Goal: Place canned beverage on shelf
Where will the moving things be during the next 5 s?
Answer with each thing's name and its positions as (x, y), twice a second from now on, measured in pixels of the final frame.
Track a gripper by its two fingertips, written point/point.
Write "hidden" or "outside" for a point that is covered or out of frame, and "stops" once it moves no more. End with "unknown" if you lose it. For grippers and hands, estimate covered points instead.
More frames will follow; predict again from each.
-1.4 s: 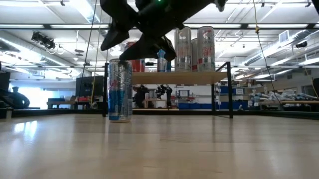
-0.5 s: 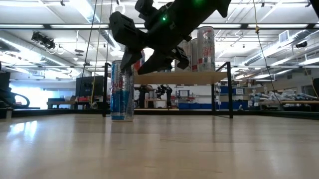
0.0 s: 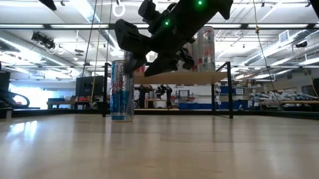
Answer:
blue and silver Red Bull can: (123, 91) (123, 91) (123, 91) (123, 91) (123, 91) (123, 91) (123, 91) (125, 85) (140, 53) (153, 28) (155, 34)
robot's left gripper: (56, 9)/outside (73, 26)/(62, 13) (102, 40)/(92, 31) (119, 57)/(111, 50) (127, 58)/(122, 48) (127, 70)/(123, 62) (128, 82)/(123, 75) (127, 81)/(124, 76) (145, 43)/(143, 34) (149, 20)/(151, 11) (153, 29)/(156, 22)
robot's right gripper: (129, 71)/(146, 75) (145, 55)/(160, 59) (155, 35)/(169, 41) (156, 36)/(169, 41) (158, 35)/(171, 40) (159, 35)/(172, 40) (162, 35)/(174, 40) (163, 36)/(175, 40) (167, 39)/(179, 42) (170, 38)/(181, 40) (173, 41)/(185, 43)

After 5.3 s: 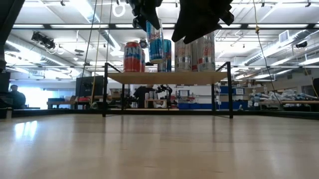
blue and silver Red Bull can: (156, 41) (158, 47) (160, 51) stops
robot's left gripper: (154, 35)/(158, 28) (158, 43)/(162, 37) (160, 47)/(165, 41) (160, 48)/(165, 43) (160, 48)/(165, 42) (160, 44)/(165, 38) (162, 33)/(167, 27) (150, 16)/(154, 7) (138, 16)/(139, 6) (145, 4)/outside (142, 29)/(137, 18)
robot's right gripper: (174, 41)/(185, 43) (175, 42)/(187, 44) (175, 41)/(187, 43) (176, 40)/(187, 43) (176, 40)/(187, 42) (176, 40)/(188, 43) (176, 40)/(187, 43) (174, 40)/(185, 44) (180, 32)/(190, 38) (217, 1)/(223, 10) (223, 3)/(228, 11)

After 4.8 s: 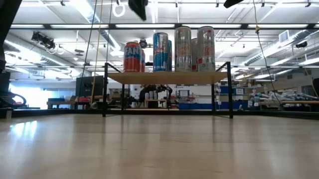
robot's left gripper: (145, 19)/(141, 8) (133, 29)/(128, 19) (153, 32)/(150, 25) (151, 49)/(153, 47) (154, 47)/(157, 44) (155, 46)/(158, 42) (161, 40)/(163, 34) (155, 46)/(159, 43) (157, 59)/(161, 57) (162, 38)/(165, 34) (149, 5)/outside
robot's right gripper: outside/(226, 8) (227, 4)/(232, 11) outside/(231, 6) outside/(231, 6) outside/(230, 6) outside/(230, 6) outside/(230, 5) outside/(230, 6) outside/(230, 5) outside/(230, 5) outside

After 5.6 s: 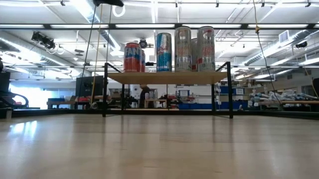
robot's left gripper: (124, 4)/outside (111, 15)/(108, 3) (95, 22)/(86, 8) (94, 24)/(84, 9) (101, 24)/(99, 14) (98, 35)/(96, 26) stops
robot's right gripper: outside outside outside outside outside/(225, 4) (204, 36)/(210, 40) (205, 40)/(208, 42) (205, 45)/(207, 46) (203, 43)/(204, 44) (188, 44)/(190, 45) (184, 50)/(186, 51)

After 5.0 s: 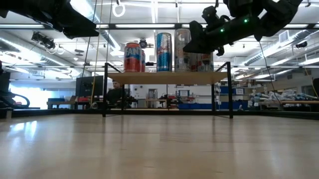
robot's left gripper: (99, 33)/(96, 26) (99, 33)/(96, 26) (99, 34)/(96, 26) (100, 30)/(98, 22) (103, 21)/(103, 14) (100, 22)/(101, 16) (100, 23)/(101, 16) (100, 23)/(101, 17) (100, 24)/(100, 18) stops
robot's right gripper: (184, 50)/(186, 51) (184, 48)/(186, 49) (179, 17)/(181, 19) (176, 2)/(177, 4) (164, 15)/(166, 16) (162, 27)/(164, 28) (164, 30)/(165, 31) (164, 32)/(166, 33) (159, 36)/(160, 37) (160, 30)/(162, 31) (167, 35)/(168, 36)

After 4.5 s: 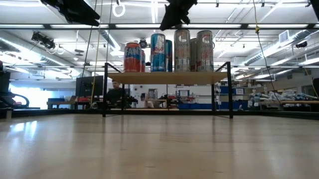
robot's left gripper: (100, 24)/(100, 18) (99, 26)/(99, 20) (99, 25)/(99, 20) (101, 23)/(102, 17) (121, 10)/(123, 5) (140, 18)/(143, 13) (156, 30)/(159, 27) (163, 40)/(166, 36) (163, 45)/(166, 41) (161, 47)/(164, 44) (154, 47)/(158, 44)
robot's right gripper: (160, 30)/(162, 31) (167, 35)/(168, 36) (165, 39)/(167, 40) (166, 27)/(167, 28) (170, 28)/(171, 29) (172, 27)/(173, 28) (183, 17)/(185, 18) (184, 18)/(186, 19) stops

